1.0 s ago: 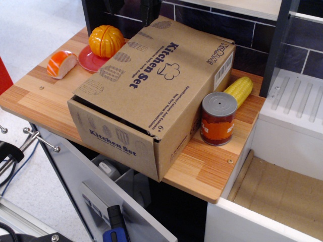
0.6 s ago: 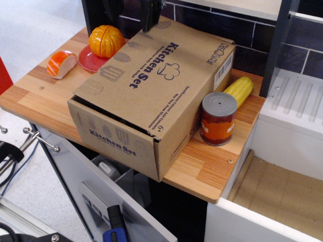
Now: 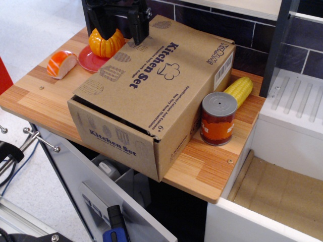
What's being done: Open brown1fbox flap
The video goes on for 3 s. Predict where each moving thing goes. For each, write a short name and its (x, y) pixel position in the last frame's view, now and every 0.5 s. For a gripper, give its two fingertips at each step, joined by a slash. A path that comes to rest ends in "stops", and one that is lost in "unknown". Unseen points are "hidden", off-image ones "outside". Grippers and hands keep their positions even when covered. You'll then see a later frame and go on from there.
brown cardboard box with flap: (151, 96) (152, 96) (152, 96) (155, 97) (157, 95) (163, 95) (169, 95)
orange-labelled can: (218, 119) (218, 119) (219, 119) (223, 122) (226, 123) (229, 123) (232, 123)
black robot gripper: (106, 39)/(138, 45) (121, 46)/(155, 47) (123, 46)/(158, 44) (128, 39)/(164, 37) (140, 29)/(177, 29) (180, 18)/(216, 18) (219, 6)/(255, 7)

